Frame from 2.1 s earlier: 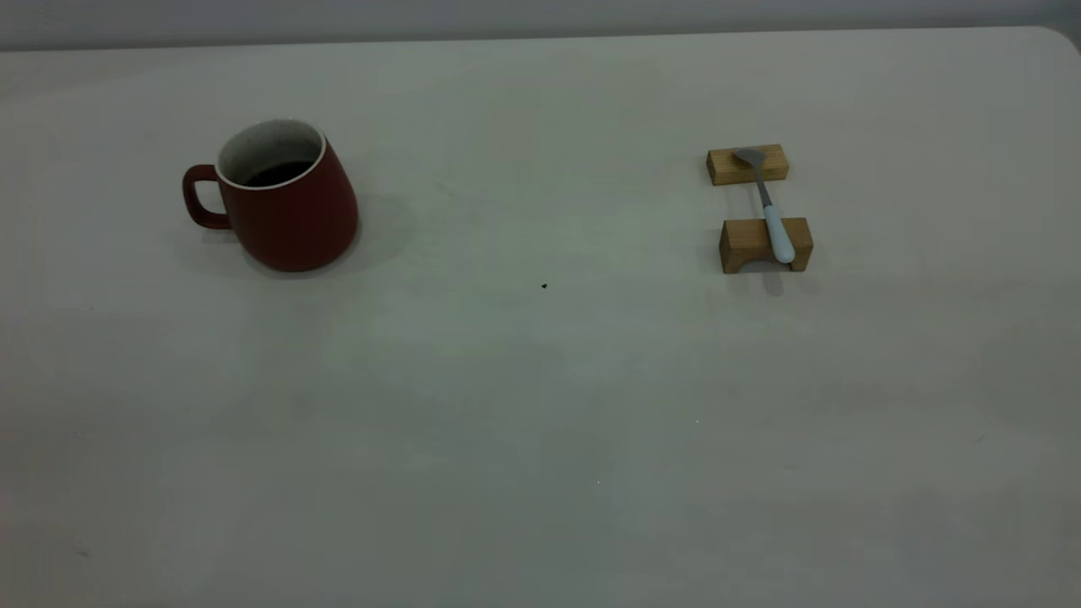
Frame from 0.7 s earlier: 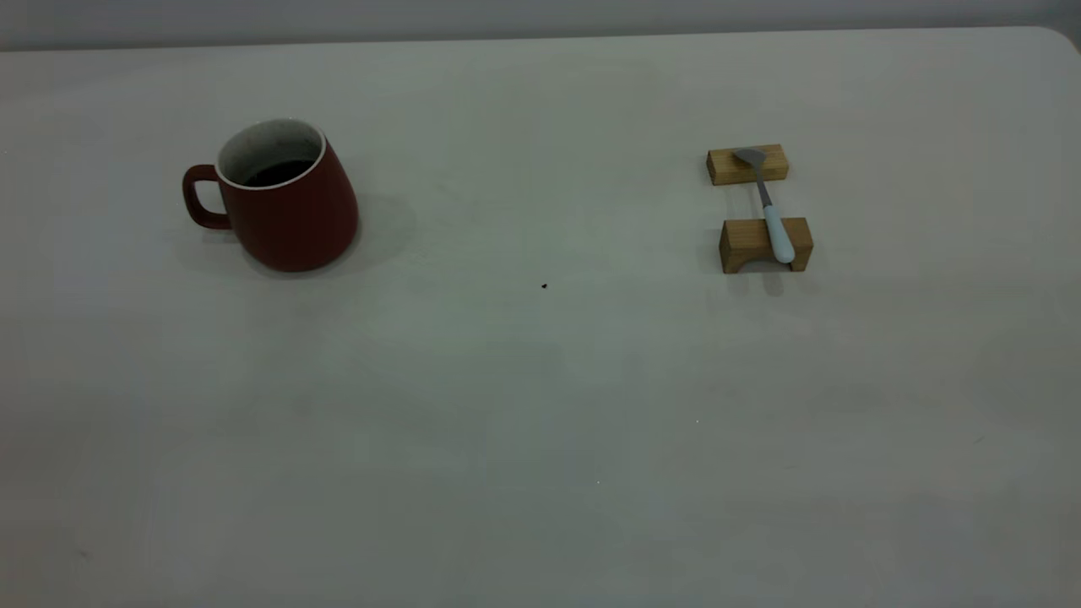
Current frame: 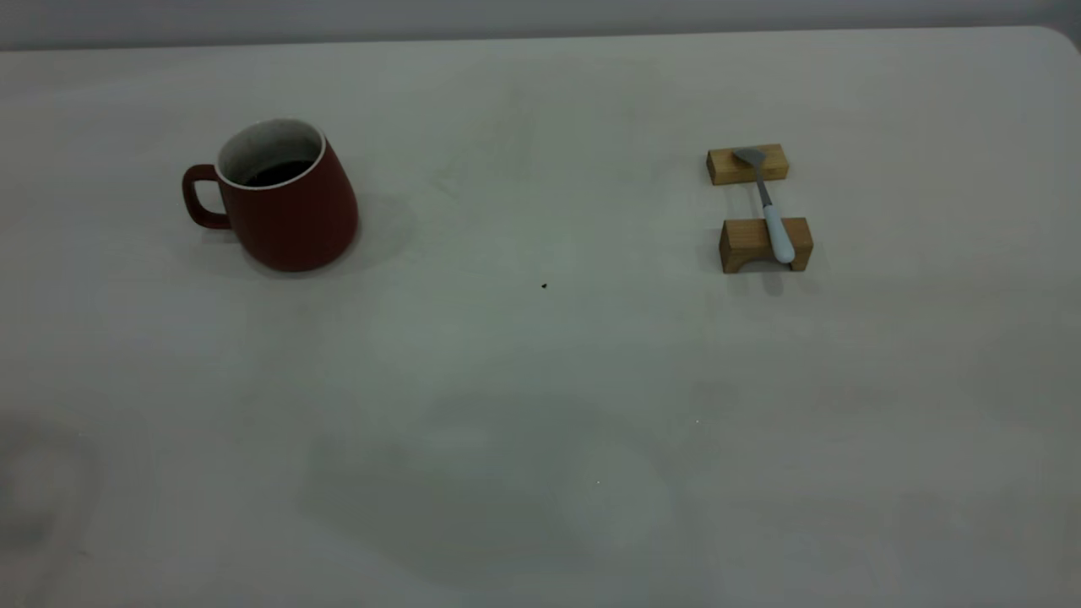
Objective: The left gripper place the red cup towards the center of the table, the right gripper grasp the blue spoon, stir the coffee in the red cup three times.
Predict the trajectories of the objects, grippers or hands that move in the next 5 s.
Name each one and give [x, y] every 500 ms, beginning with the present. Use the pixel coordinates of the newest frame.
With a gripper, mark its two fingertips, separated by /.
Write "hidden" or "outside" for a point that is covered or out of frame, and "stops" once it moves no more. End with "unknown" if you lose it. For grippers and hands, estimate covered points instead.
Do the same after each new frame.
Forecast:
red cup: [280, 196] [280, 196] [280, 196] [280, 196] [287, 192] [314, 188] [395, 195] [467, 205] [483, 208] stops
robot's left gripper: outside outside [31, 113]/[65, 162] [161, 129]/[166, 180] [209, 153]/[203, 196] [235, 160]/[231, 180] [325, 165]/[320, 185] [410, 180]/[403, 203] [426, 167]/[409, 228] outside outside

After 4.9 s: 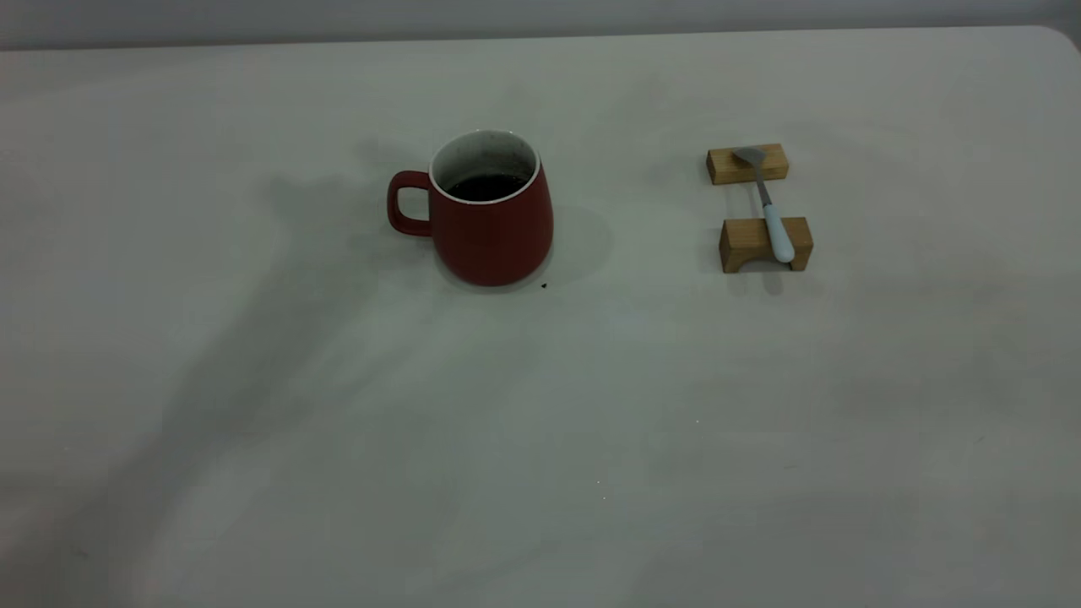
robot's right gripper: outside outside outside outside outside outside outside outside [934, 152]/[1024, 138] [754, 242]/[834, 231] [738, 261]/[812, 247]

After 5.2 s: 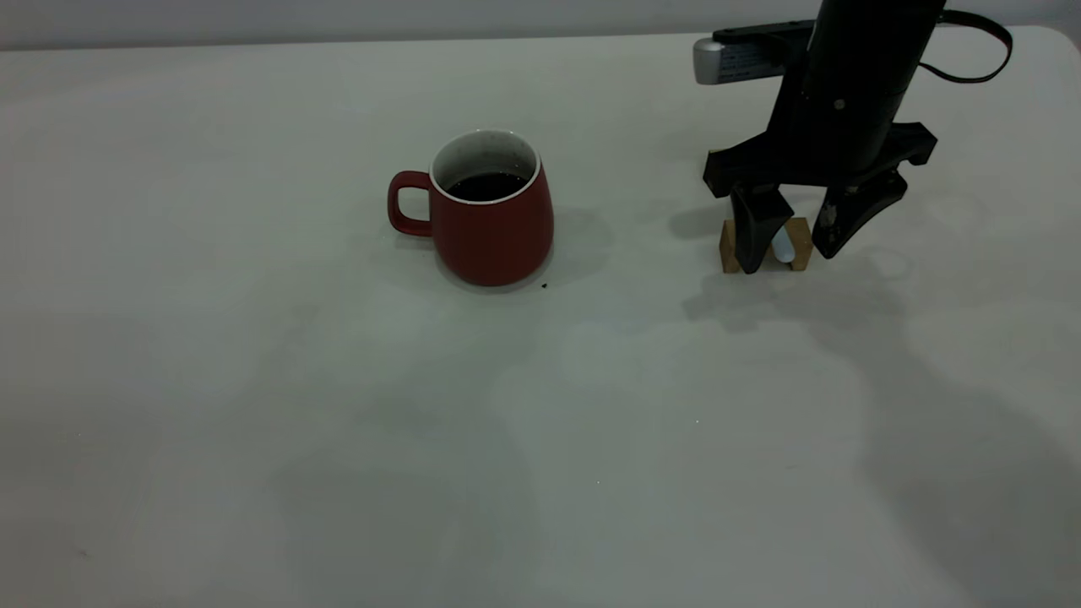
blue-handled spoon: [767, 206] [767, 206] [773, 206] [745, 118] [681, 18] [507, 15] [429, 69] [459, 123] [485, 151] [483, 157] [505, 156]
robot's right gripper: [747, 260]/[820, 245] [760, 260]/[831, 246] [769, 263]/[824, 250] [823, 192]/[840, 187] [629, 29]/[649, 41] outside outside [425, 53]/[423, 67] [474, 70]/[473, 84] [429, 65]/[428, 81] [461, 73]/[458, 85]

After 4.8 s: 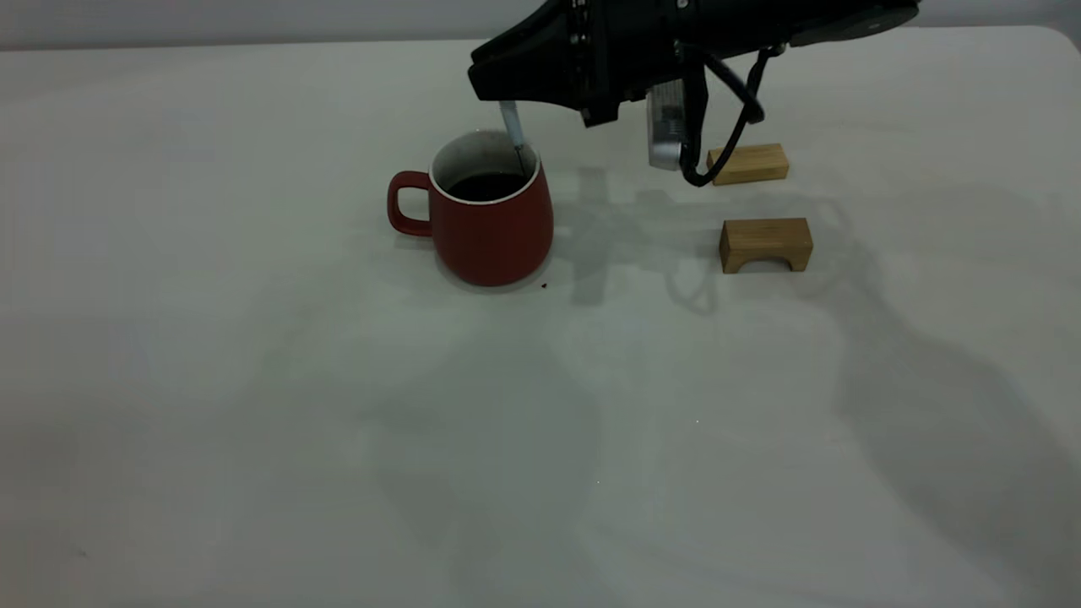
blue-handled spoon: [519, 155] [476, 157] [482, 174] [504, 161] [489, 174] [476, 173] [468, 177] [460, 180] stops
robot's right gripper: [481, 71]/[478, 82] [421, 68]/[420, 84] [441, 90]/[439, 102] [453, 78]/[452, 93] [415, 85]/[413, 99] [428, 93]/[428, 110] [418, 81]/[435, 144] outside outside outside outside

